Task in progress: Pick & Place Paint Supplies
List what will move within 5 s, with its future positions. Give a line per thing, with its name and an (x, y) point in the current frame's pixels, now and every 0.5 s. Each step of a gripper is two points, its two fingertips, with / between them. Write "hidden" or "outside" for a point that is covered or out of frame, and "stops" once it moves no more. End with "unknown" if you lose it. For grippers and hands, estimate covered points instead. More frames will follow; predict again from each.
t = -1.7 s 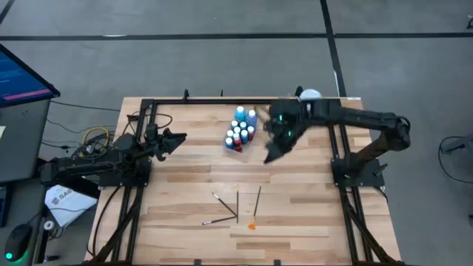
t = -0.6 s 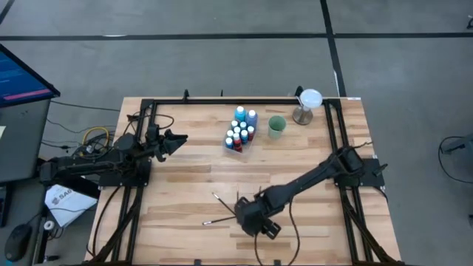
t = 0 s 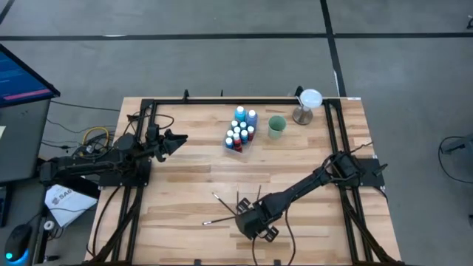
orange fan paintbrush: (256, 209) hidden hidden (269, 110) (272, 115) (275, 121) (272, 125) hidden (272, 127) stops
robot's right gripper: (251, 223)/(248, 220) (249, 215)/(249, 215) (232, 167)/(232, 167) (263, 105)/(263, 105) (268, 109)/(268, 109) (272, 114)/(272, 114) (266, 116)/(269, 111) (252, 151)/(258, 147) (241, 182)/(247, 176) (233, 184)/(241, 179) (237, 191)/(242, 189)

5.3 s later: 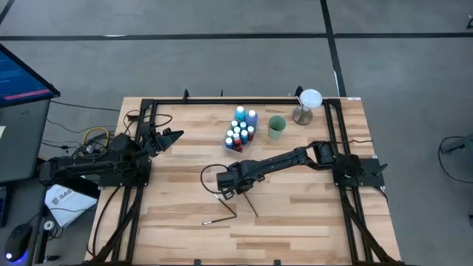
thin black paintbrush: (248, 200) (245, 195) (232, 199) (227, 202) (227, 202) (229, 202) (232, 200) (229, 183) hidden hidden (276, 118)
robot's right gripper: (242, 189)/(242, 189) (236, 182)/(236, 182) (233, 166)/(233, 166) (216, 176)/(219, 173) (211, 183)/(217, 176) (220, 189)/(223, 186) (222, 184)/(222, 184) (219, 165)/(219, 165) (227, 146)/(227, 146) (255, 121)/(255, 121) (285, 92)/(285, 92)

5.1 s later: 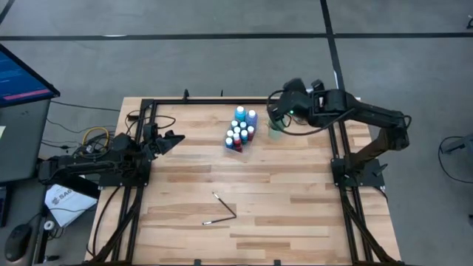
thin black paintbrush: (276, 118) (276, 122) hidden hidden hidden (275, 129) (275, 129) (275, 129) (275, 129) (275, 129) hidden
black paintbrush with silver ferrule: (225, 204) (225, 204) (225, 204) (225, 204) (225, 204) (225, 204) (225, 204) (225, 204) (226, 199) (225, 189) hidden
robot's right gripper: (286, 91)/(286, 91) (283, 102)/(283, 102) (279, 113)/(279, 113) (258, 122)/(265, 117) (226, 167)/(230, 158) (211, 190)/(215, 180) (209, 193)/(213, 184) (211, 195)/(216, 187) (217, 191)/(217, 191) (215, 166)/(215, 166) (266, 109)/(266, 109)

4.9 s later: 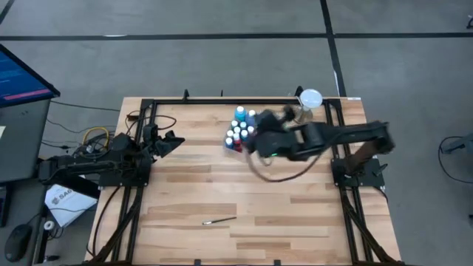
robot's right gripper: (254, 114)/(254, 114) (289, 104)/(289, 104) (288, 94)/(288, 94) (279, 99)/(280, 98) (267, 106)/(275, 100) (220, 165)/(222, 153) (196, 214)/(195, 200) (200, 234)/(199, 222) (201, 226)/(200, 215) (200, 229)/(199, 221) (204, 223)/(204, 223)

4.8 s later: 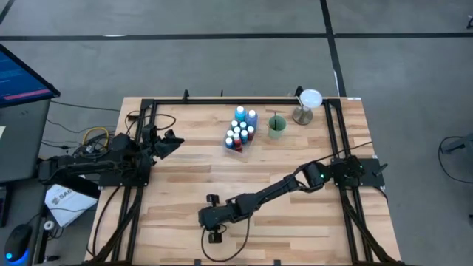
black flat paintbrush: hidden (224, 223) (211, 188) (237, 162) (263, 137) (279, 122) hidden hidden hidden (273, 123) (273, 123)
robot's left gripper: (184, 140)/(181, 144) (184, 140)/(180, 144) (184, 140)/(180, 144) (184, 139)/(180, 143) (183, 131)/(180, 135) (182, 129)/(180, 133) (182, 129)/(180, 132) (182, 129)/(180, 133) (182, 129)/(180, 133) (182, 129)/(179, 132) (181, 126)/(179, 129)
robot's right gripper: (203, 224)/(203, 220) (206, 220)/(206, 220) (193, 181)/(193, 181) (233, 118)/(233, 118) (270, 98)/(270, 98) (278, 94)/(278, 94) (269, 96)/(269, 96) (263, 103)/(263, 103) (263, 104)/(267, 100) (306, 97)/(308, 93) (323, 115)/(323, 114)

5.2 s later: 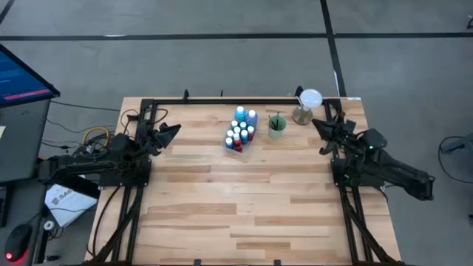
robot's left gripper: (181, 126)/(179, 129) (184, 127)/(183, 130) (175, 128)/(173, 130) (181, 148)/(181, 148) (184, 146)/(184, 146) (186, 153)/(186, 153) (186, 156)/(186, 156) (185, 156)/(185, 156) (184, 152)/(184, 152) stops
robot's right gripper: (313, 119)/(313, 119) (300, 133)/(300, 133) stops

